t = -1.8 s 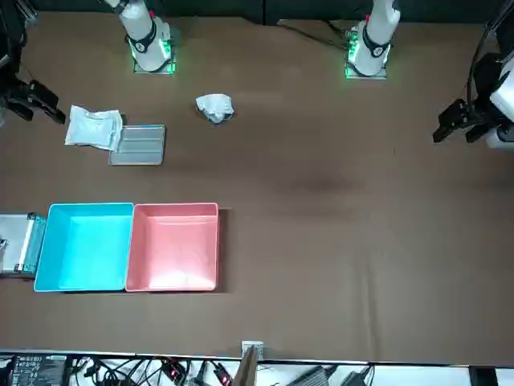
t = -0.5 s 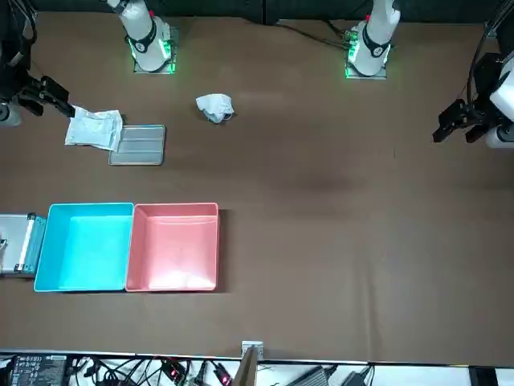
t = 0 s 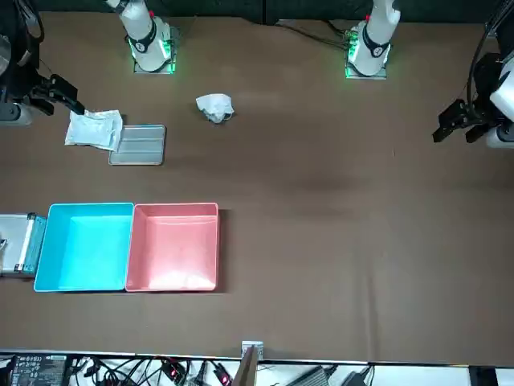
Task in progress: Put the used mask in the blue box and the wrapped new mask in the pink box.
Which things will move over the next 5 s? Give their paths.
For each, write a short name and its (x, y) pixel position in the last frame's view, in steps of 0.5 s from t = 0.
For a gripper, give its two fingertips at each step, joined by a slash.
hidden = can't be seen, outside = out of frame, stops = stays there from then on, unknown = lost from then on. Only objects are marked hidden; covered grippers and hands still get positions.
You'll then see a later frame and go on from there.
crumpled used mask: (215, 108) (215, 108) (215, 108) (215, 108) (215, 108) (215, 108) (211, 115) (204, 127) (163, 161) (130, 193) (111, 219)
left gripper: (84, 113)/(51, 113) (127, 112)/(103, 112) (171, 112)/(155, 110) (215, 112)/(207, 108) (217, 113)/(209, 109) (219, 115)/(211, 111) (211, 117)/(205, 116) (200, 120)/(195, 122) (154, 151)/(151, 153) (120, 182)/(117, 184) (104, 208)/(101, 211)

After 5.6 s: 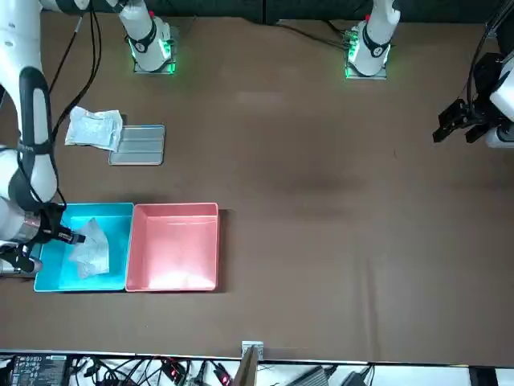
left gripper: (85, 238)/(83, 241) (89, 240)/(84, 245) (81, 213)/(71, 218) (109, 168)/(94, 174) (129, 135)/(111, 141) (121, 128)/(107, 127) (116, 138)/(109, 117) (110, 138)/(103, 116) (104, 137)/(96, 117) (99, 133)/(93, 120) (97, 128)/(93, 124)

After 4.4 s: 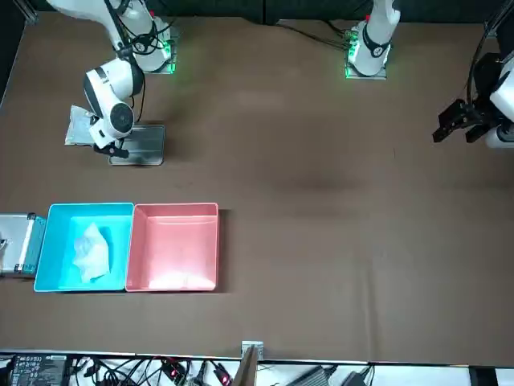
new mask in plastic wrapper: (94, 129) (92, 129) (88, 130) (87, 134) (99, 146) (120, 162) (141, 178) (164, 197) (182, 221) (183, 237) (173, 240)
left gripper: (100, 133)/(92, 119) (98, 129)/(94, 124) (92, 127)/(88, 122) (92, 125)/(88, 122) (103, 129)/(100, 128) (120, 141)/(116, 141) (136, 153)/(132, 154) (161, 177)/(157, 179) (182, 202)/(178, 203) (182, 213)/(178, 215) (173, 221)/(169, 222)

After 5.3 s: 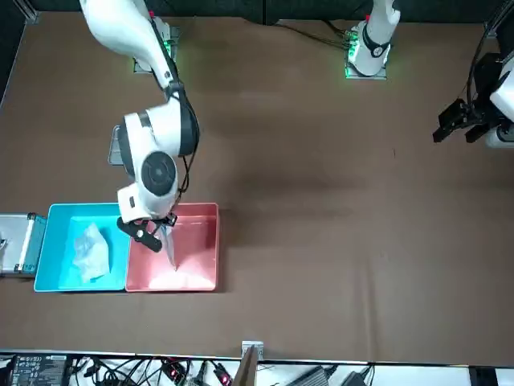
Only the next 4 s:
new mask in plastic wrapper: (167, 242) (169, 246) (170, 250) (174, 252) (181, 251) stops
left gripper: (167, 227)/(163, 228) (175, 232)/(170, 232) (182, 238)/(176, 237) (183, 242)/(168, 240) (163, 238)/(131, 236) (130, 220)/(100, 218) (102, 197)/(73, 194) (78, 172)/(47, 171) (66, 147)/(33, 146)

